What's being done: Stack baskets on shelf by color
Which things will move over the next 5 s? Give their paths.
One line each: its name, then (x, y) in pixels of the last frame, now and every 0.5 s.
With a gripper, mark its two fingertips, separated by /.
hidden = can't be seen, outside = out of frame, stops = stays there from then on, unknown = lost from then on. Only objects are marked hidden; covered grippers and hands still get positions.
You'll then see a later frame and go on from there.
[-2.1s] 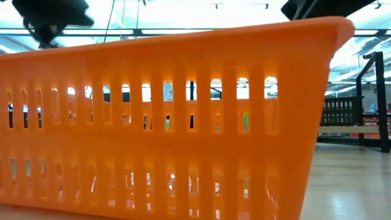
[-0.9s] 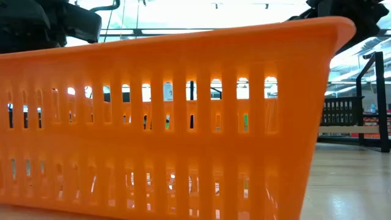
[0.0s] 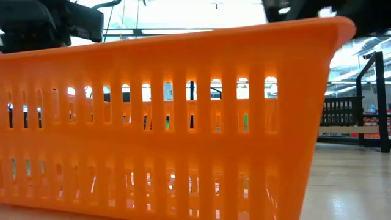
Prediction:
orange plastic basket: (150, 125) (125, 119) (130, 114) (135, 110) (143, 110) (156, 119) (169, 127) (177, 133) (182, 123) (195, 100) (208, 76)
robot's left gripper: (62, 106)/(56, 106) (66, 114)/(63, 116) (68, 114)/(65, 115) (71, 113)/(69, 114) (71, 113)/(69, 114) (71, 113)/(70, 113) (83, 104)/(80, 101) (145, 86)/(144, 82) (175, 107)/(175, 105) (174, 142)/(173, 145) (204, 83)/(204, 83)
robot's right gripper: (316, 49)/(279, 48) (296, 95)/(238, 75) (298, 96)/(241, 72) (299, 106)/(267, 95) (239, 105)/(238, 104) (237, 125)/(236, 125) (206, 86)/(203, 82) (280, 70)/(273, 67) (310, 48)/(302, 46) (314, 47)/(306, 44) (313, 46)/(305, 44)

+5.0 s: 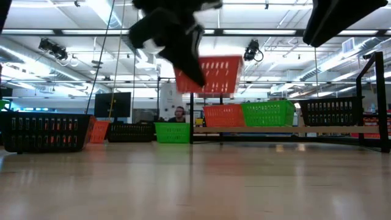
orange plastic basket: (208, 76) (221, 68) (227, 75) (231, 86) (229, 96) (228, 106) (228, 113) stops
robot's left gripper: (204, 83)/(204, 83) (220, 70)/(220, 70) (221, 78)/(221, 78) (225, 93)/(225, 93) (225, 100)/(225, 100) (222, 103)/(221, 104) (226, 94)/(223, 96) (212, 80)/(208, 79) (165, 81)/(164, 77) (200, 45)/(201, 42) (175, 87)/(176, 86)
robot's right gripper: (313, 46)/(305, 44) (330, 40)/(319, 38) (311, 52)/(305, 46) (306, 54)/(301, 48) (303, 53)/(298, 47) (303, 54)/(298, 47) (303, 54)/(298, 47) (303, 54)/(299, 47) (294, 51)/(290, 44) (303, 69)/(298, 60) (304, 67)/(296, 59)

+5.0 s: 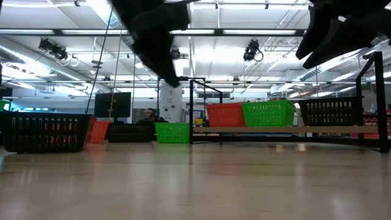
black plastic basket: (46, 132) (46, 132) (46, 132) (52, 132) (66, 132) (71, 132) (82, 132) (88, 132) (88, 132) (103, 123) (147, 111)
robot's left gripper: (175, 87)/(176, 86) (116, 83)/(118, 81) (93, 88)/(95, 87) (54, 102)/(51, 99) (38, 127)/(34, 128) (40, 107)/(34, 110) (39, 139)/(30, 146) (66, 100)/(59, 105) (69, 120)/(54, 135) (83, 132)/(82, 132) (159, 99)/(159, 99)
robot's right gripper: (304, 67)/(296, 59) (245, 68)/(236, 63) (199, 31)/(194, 30) (215, 63)/(210, 62) (226, 71)/(220, 70) (228, 73)/(222, 71) (230, 74)/(224, 73) (230, 74)/(224, 73) (234, 76)/(227, 75) (244, 83)/(236, 81) (293, 101)/(282, 99)

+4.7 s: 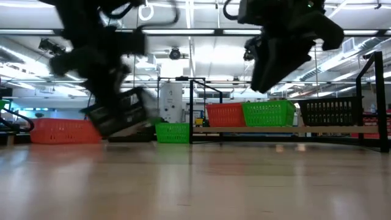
black plastic basket: (119, 114) (166, 110) (231, 101) (237, 128) (238, 135) (238, 135) (238, 135) (238, 135) (237, 135) (237, 134) (234, 105)
robot's left gripper: (123, 118)/(123, 118) (172, 111)/(172, 111) (240, 104)/(241, 104) (243, 120)/(248, 119) (194, 67)/(194, 67) (191, 48)/(191, 48) (188, 48)/(190, 47) (162, 58)/(163, 52) (144, 66)/(143, 61) (138, 62)/(134, 56) (135, 94)/(130, 93)
robot's right gripper: (261, 93)/(252, 91) (311, 99)/(297, 98) (372, 33)/(355, 40) (371, 31)/(354, 36) (347, 28)/(331, 33) (283, 74)/(275, 75) (263, 109)/(254, 109) (243, 116)/(237, 117) (223, 131)/(221, 129) (222, 131)/(222, 131) (211, 100)/(211, 100)

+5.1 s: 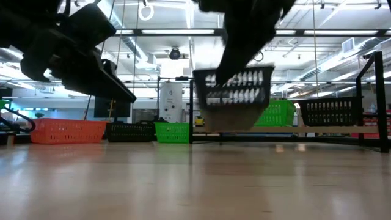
black plastic basket: (233, 98) (299, 39) (326, 55) (331, 75) (330, 89) (329, 97) (329, 101) (333, 106) stops
robot's right gripper: (217, 85)/(217, 85) (283, 34)/(283, 34) (310, 43)/(310, 43) (317, 69)/(317, 69) (316, 83)/(316, 83) (313, 86)/(313, 85) (316, 86)/(316, 86) (328, 89)/(327, 89) (317, 89)/(317, 88) (309, 62)/(306, 67) (326, 106)/(322, 106)

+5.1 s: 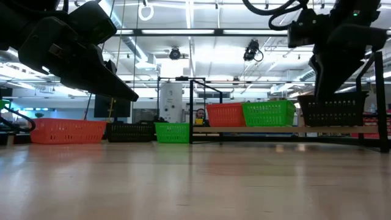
robot's left gripper: (136, 99)/(132, 97) (136, 100)/(132, 98) (137, 99)/(134, 97) (148, 94)/(150, 96) (145, 90)/(147, 90) (110, 107)/(112, 108) (75, 106)/(75, 108) (71, 121)/(72, 124) (67, 117)/(67, 120) (72, 119)/(74, 126) (67, 136)/(68, 138)
robot's right gripper: (319, 104)/(317, 104) (316, 105)/(314, 104) (310, 101)/(309, 100) (285, 72)/(284, 74) (290, 67)/(288, 68) (287, 64)/(283, 65) stops

